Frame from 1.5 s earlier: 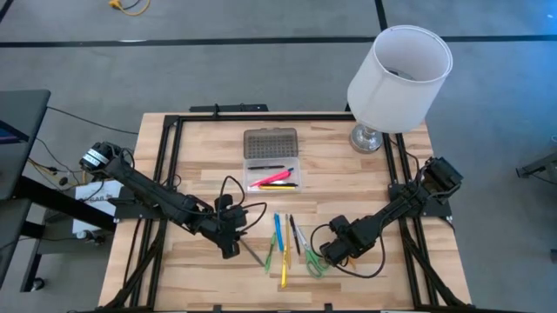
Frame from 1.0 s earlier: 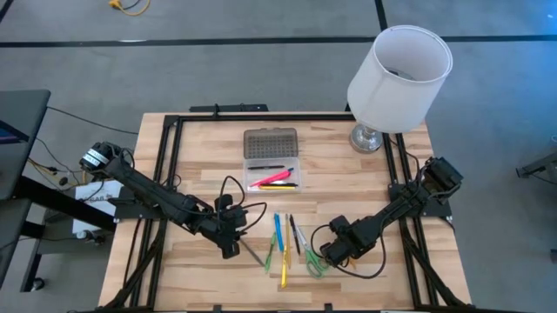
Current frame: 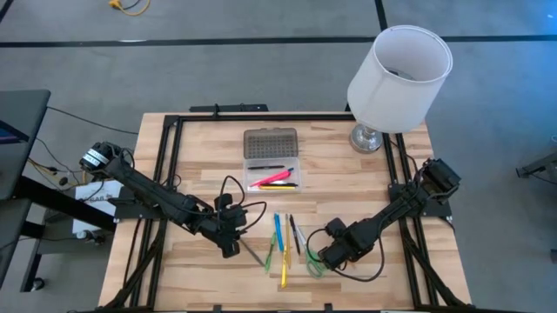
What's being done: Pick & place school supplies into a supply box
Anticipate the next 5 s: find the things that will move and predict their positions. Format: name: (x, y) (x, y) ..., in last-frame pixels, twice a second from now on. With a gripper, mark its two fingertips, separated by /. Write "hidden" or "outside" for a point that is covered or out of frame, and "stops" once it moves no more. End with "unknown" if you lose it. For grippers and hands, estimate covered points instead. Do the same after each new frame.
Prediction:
robot's left gripper: (245, 223)/(247, 231) (244, 223)/(246, 230) (237, 227)/(238, 235) (227, 235)/(230, 242) (225, 239)/(228, 246) (224, 238)/(227, 245) (224, 237)/(227, 244) (225, 235)/(228, 243) (233, 230)/(234, 238) (243, 237)/(241, 245) (249, 238)/(246, 245)
robot's right gripper: (341, 248)/(341, 248) (325, 243)/(325, 243) (298, 210)/(298, 210) (279, 175)/(279, 175) (271, 168)/(271, 168) (276, 174)/(276, 173) (276, 173)/(277, 170) (273, 183)/(275, 179) (286, 207)/(288, 203) (304, 237)/(306, 232) (322, 242)/(324, 238)

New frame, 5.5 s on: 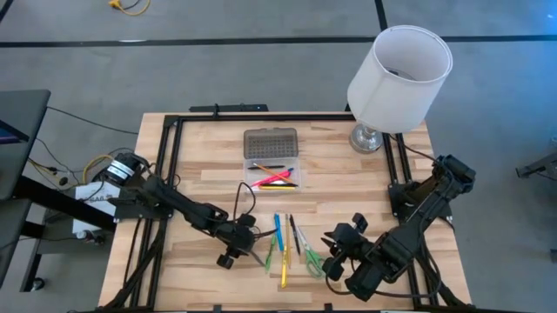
robot's left gripper: (252, 248)/(248, 255) (247, 241)/(245, 248) (244, 242)/(244, 247) (241, 246)/(241, 248) (237, 245)/(237, 250) (239, 243)/(239, 248) (245, 243)/(244, 248) (245, 243)/(244, 248) (245, 242)/(245, 246) stops

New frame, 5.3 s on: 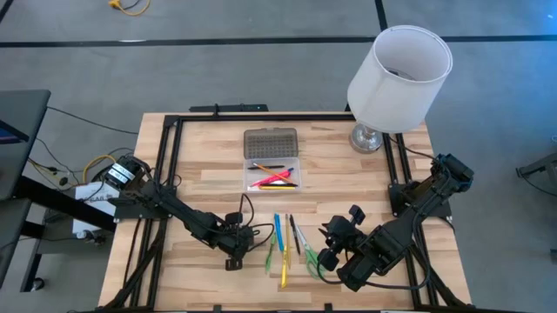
robot's left gripper: (246, 242)/(246, 244) (246, 242)/(246, 244) (249, 242)/(249, 243) (257, 229)/(257, 230) (266, 182)/(266, 183) (269, 164)/(270, 166) (270, 165)/(270, 167) (267, 171)/(268, 179) (264, 214)/(263, 224) (253, 224)/(254, 234) (242, 231)/(244, 241)
robot's right gripper: (320, 229)/(322, 225) (320, 229)/(322, 225) (320, 229)/(322, 225) (320, 229)/(322, 225) (319, 228)/(322, 225) (316, 226)/(319, 223) (315, 226)/(318, 223) (314, 228)/(317, 225) (304, 244)/(307, 241) (299, 233)/(302, 231) (294, 239)/(297, 236)

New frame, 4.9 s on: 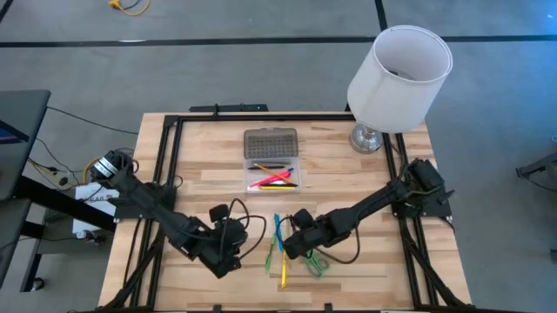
green-handled scissors: (312, 256) (312, 256) (312, 256) (321, 251) (330, 245) (329, 242) (328, 242) (328, 243) stops
robot's right gripper: (294, 239)/(297, 237) (292, 234)/(298, 229) (291, 232)/(298, 227) (303, 229)/(308, 226) (309, 227)/(314, 223) (299, 227)/(304, 222) (308, 222)/(315, 215) (307, 226)/(314, 219) (310, 225)/(316, 220) stops

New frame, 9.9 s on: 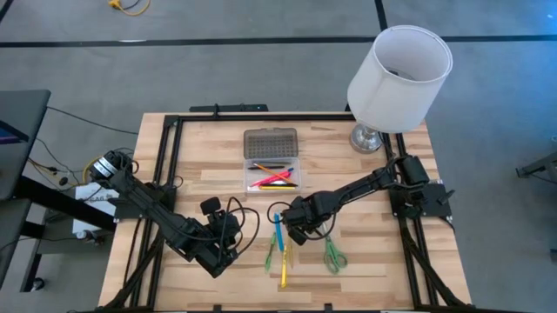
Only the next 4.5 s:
robot's left gripper: (236, 218)/(239, 228) (236, 218)/(239, 228) (236, 217)/(240, 227) (236, 217)/(240, 227) (236, 217)/(240, 226) (234, 215)/(237, 224) (226, 216)/(230, 225) stops
robot's right gripper: (308, 226)/(310, 224) (308, 226)/(309, 225) (308, 226)/(310, 224) (307, 226)/(308, 225) (308, 228)/(309, 228) (307, 231)/(308, 230) (290, 213)/(291, 212) (279, 176)/(279, 175) (273, 170)/(273, 169) (276, 173)/(277, 172)

